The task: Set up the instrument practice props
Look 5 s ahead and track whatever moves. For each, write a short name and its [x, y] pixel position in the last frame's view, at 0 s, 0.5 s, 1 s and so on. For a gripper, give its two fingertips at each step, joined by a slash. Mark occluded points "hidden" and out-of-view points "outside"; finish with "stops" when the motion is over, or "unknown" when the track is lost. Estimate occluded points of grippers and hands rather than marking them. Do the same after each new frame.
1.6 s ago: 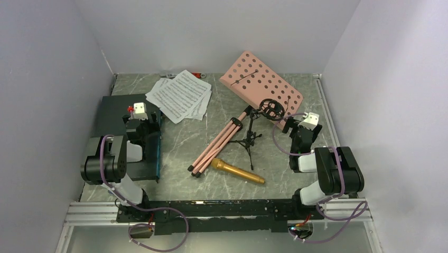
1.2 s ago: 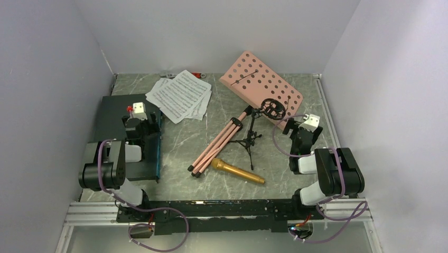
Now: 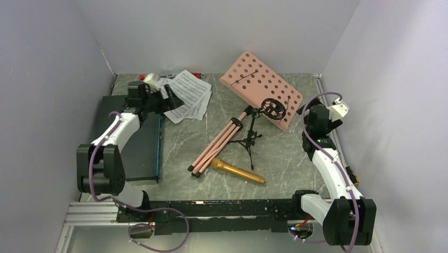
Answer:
black tripod microphone stand: [257, 129] [257, 129] [257, 129] [257, 129] [257, 129] [257, 129] [262, 130] [249, 148] [233, 171] [233, 179] [233, 179]
robot's left gripper: [170, 107]/[184, 103] [207, 128]/[217, 128] [217, 134]/[222, 134] [221, 136]/[222, 136] [221, 135]/[222, 135] [221, 135]/[222, 135] [222, 137]/[223, 137] [221, 137]/[222, 137] [220, 137]/[222, 137] [211, 125]/[222, 127] [206, 121]/[218, 126]
robot's right gripper: [308, 106]/[323, 121] [288, 121]/[298, 134] [264, 124]/[270, 136] [258, 122]/[263, 132] [255, 116]/[260, 126] [243, 112]/[249, 119] [240, 112]/[248, 119] [267, 106]/[277, 115] [267, 116]/[276, 126] [257, 119]/[271, 123] [247, 142]/[260, 143]

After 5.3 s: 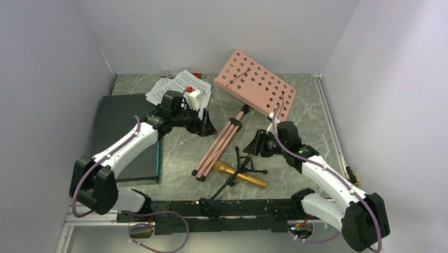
black tripod microphone stand: [233, 179] [232, 176] [235, 168] [244, 155] [253, 145] [255, 143] [255, 142] [256, 141] [265, 142] [276, 146] [274, 147]
robot's left gripper: [206, 127]/[217, 132] [204, 126]/[215, 132] [192, 123]/[206, 130] [200, 129]/[210, 139] [223, 136]/[227, 153] [239, 139]/[242, 156] [250, 142]/[250, 143] [251, 137]/[251, 138] [267, 136]/[267, 136] [279, 141]/[279, 142] [273, 142]/[274, 144]
robot's right gripper: [244, 150]/[251, 150] [244, 145]/[246, 146] [254, 137]/[255, 138] [260, 135]/[260, 137] [259, 138]/[260, 140] [259, 140]/[259, 142] [259, 143]/[260, 146] [270, 126]/[281, 134] [295, 86]/[310, 95] [293, 87]/[309, 96] [293, 103]/[302, 115]

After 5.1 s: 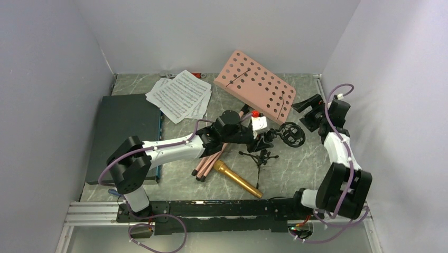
robot's left gripper: [272, 141]/[273, 146] [259, 134]/[265, 153] [225, 122]/[237, 134] [222, 123]/[234, 130] [227, 116]/[239, 123] [222, 125]/[235, 133] [224, 131]/[234, 137] [226, 132]/[234, 137] [223, 135]/[230, 138] [225, 139]/[232, 140] [224, 140]/[231, 142]
robot's right gripper: [292, 105]/[300, 118] [290, 106]/[296, 119] [286, 115]/[291, 128] [285, 116]/[290, 129] [285, 115]/[289, 127] [284, 114]/[288, 126] [283, 114]/[288, 126] [283, 113]/[287, 125] [283, 113]/[287, 124] [281, 116]/[283, 124] [277, 110]/[277, 114]

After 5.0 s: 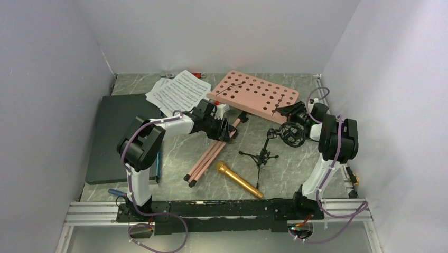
pink music stand: [243, 117] [244, 117] [245, 102] [241, 80] [232, 66] [214, 64] [214, 67] [219, 70] [222, 72] [222, 73] [218, 72]
robot's left gripper: [224, 141]/[231, 142] [224, 143]/[230, 145] [225, 134]/[231, 137] [220, 127]/[227, 131] [218, 116]/[225, 121] [217, 105]/[223, 112] [218, 106]/[224, 114] [219, 107]/[225, 115] stops
robot's right gripper: [276, 109]/[276, 113] [274, 103]/[274, 103] [274, 84]/[274, 84] [263, 72]/[264, 72] [258, 66]/[258, 66] [248, 76]/[248, 76] [250, 84]/[250, 84] [246, 95]/[250, 87] [245, 108]/[254, 89] [253, 111]/[267, 93] [270, 111]/[288, 99]

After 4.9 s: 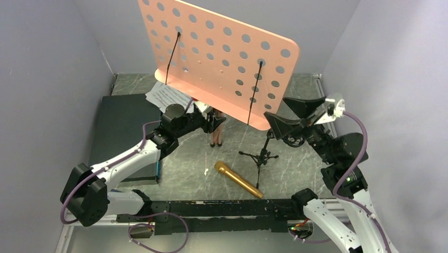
robot's left gripper: [219, 110]/[225, 117] [219, 110]/[225, 118] [219, 112]/[225, 120] [220, 113]/[225, 121] [221, 115]/[226, 123] [221, 116]/[226, 124] [222, 116]/[226, 125] [222, 118]/[227, 126] stops
robot's right gripper: [266, 111]/[284, 97] [283, 107]/[303, 101] [292, 94]/[313, 96] [270, 90]/[288, 91] [251, 94]/[261, 88] [227, 111]/[230, 100] [215, 110]/[216, 98] [211, 103]/[211, 101] [211, 102]/[212, 99] stops

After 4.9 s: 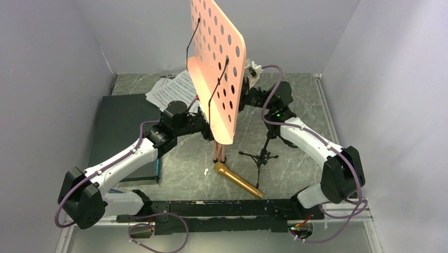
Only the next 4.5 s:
pink music stand: [217, 78] [215, 76] [213, 75] [212, 76] [212, 76] [210, 75] [207, 73] [205, 75] stops
robot's left gripper: [223, 121]/[228, 129] [220, 116]/[227, 127] [209, 114]/[221, 129] [206, 116]/[213, 126] [213, 120]/[216, 125] [215, 122]/[215, 122] [211, 116]/[212, 117] [207, 113]/[208, 113] [205, 112]/[205, 113] [203, 109]/[203, 109]
robot's right gripper: [210, 101]/[211, 97] [210, 100]/[210, 95] [209, 98]/[210, 93] [209, 99]/[210, 94] [209, 99]/[209, 95] [208, 99]/[209, 94] [206, 94]/[206, 89] [203, 87]/[204, 83] [202, 85]/[204, 81] [199, 79]/[200, 74]

